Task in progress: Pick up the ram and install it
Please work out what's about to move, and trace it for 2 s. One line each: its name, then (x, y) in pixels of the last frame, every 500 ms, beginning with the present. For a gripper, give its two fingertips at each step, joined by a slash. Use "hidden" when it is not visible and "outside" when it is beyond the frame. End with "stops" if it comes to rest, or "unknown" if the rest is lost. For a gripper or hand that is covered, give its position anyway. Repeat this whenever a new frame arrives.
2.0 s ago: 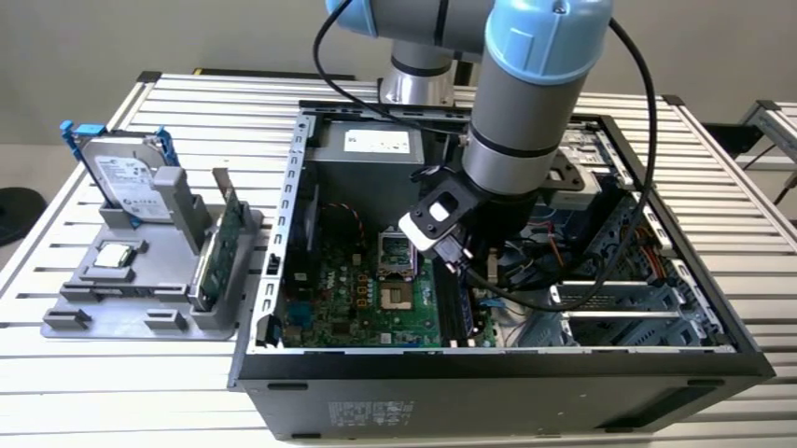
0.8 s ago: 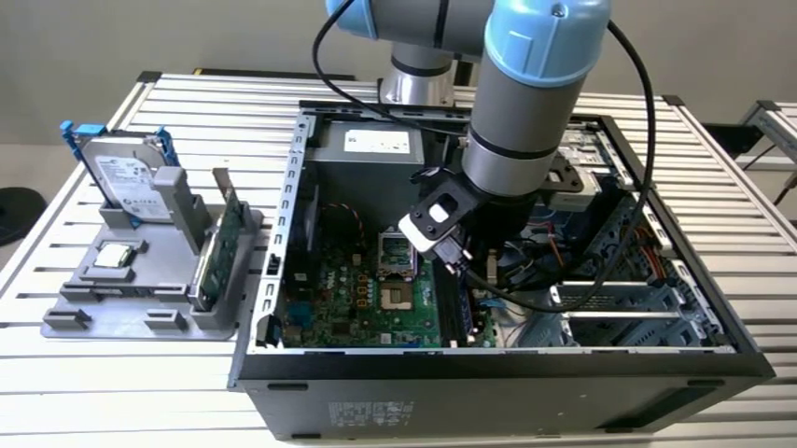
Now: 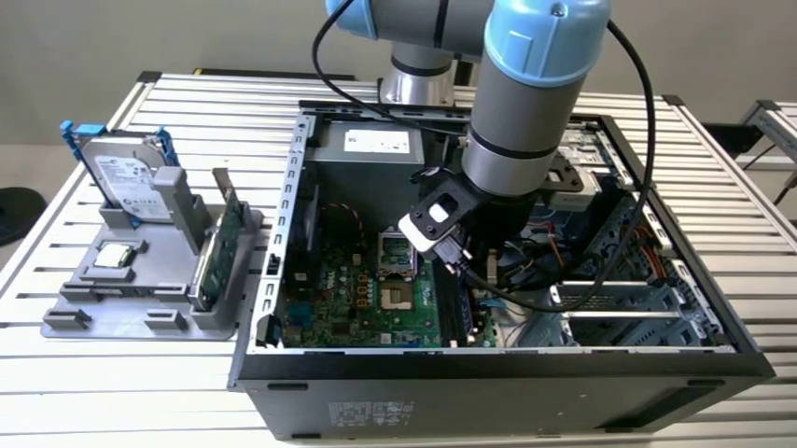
gripper: (468, 286)/(468, 286) (468, 285)/(468, 285) (472, 275)/(472, 275) (476, 264)/(476, 264) (480, 252)/(480, 252)

